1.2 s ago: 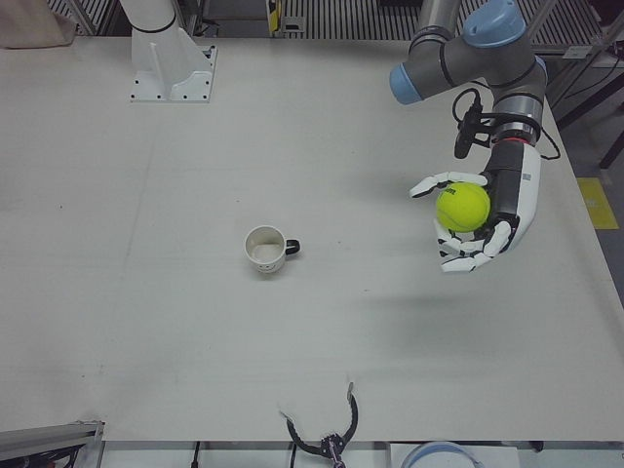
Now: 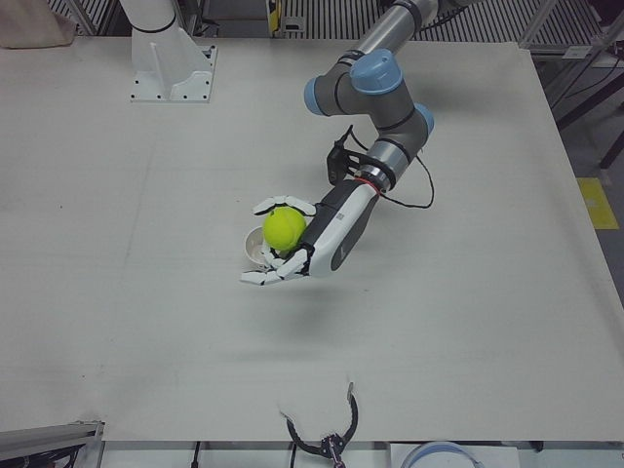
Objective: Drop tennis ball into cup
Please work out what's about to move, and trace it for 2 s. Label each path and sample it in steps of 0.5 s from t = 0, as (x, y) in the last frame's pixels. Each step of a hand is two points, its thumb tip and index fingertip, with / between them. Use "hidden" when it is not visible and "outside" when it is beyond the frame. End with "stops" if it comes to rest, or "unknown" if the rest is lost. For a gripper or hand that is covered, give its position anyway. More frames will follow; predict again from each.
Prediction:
yellow tennis ball: (285, 228) (260, 225) (236, 223) (243, 230) (257, 243)
white robot hand: (254, 212)/(241, 278) (235, 207)/(218, 270) (216, 203)/(195, 262) (223, 214)/(203, 276) (229, 215)/(212, 282)

